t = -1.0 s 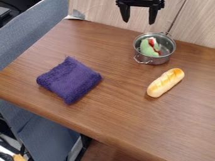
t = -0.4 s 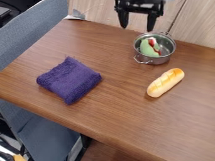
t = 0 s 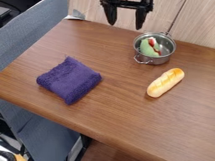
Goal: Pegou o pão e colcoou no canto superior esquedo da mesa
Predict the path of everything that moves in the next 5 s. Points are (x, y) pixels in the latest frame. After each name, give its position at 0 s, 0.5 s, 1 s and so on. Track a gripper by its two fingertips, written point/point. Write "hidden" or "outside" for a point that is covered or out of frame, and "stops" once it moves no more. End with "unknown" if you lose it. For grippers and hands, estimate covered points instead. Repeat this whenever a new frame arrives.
toy bread loaf: (166, 83) (166, 83) (164, 82) (162, 81) (163, 80) (162, 73) (149, 45) (120, 20) (96, 21) (87, 26) (87, 30)
black robot gripper: (112, 25)/(138, 30) (134, 57)/(161, 66) (141, 76)/(167, 88) (139, 84)/(162, 96) (144, 87)/(162, 97) (144, 82)/(161, 90) (132, 56)/(149, 61) (108, 30)/(125, 32) (87, 31)/(102, 31) (80, 36)/(94, 37) (80, 38)/(96, 39)

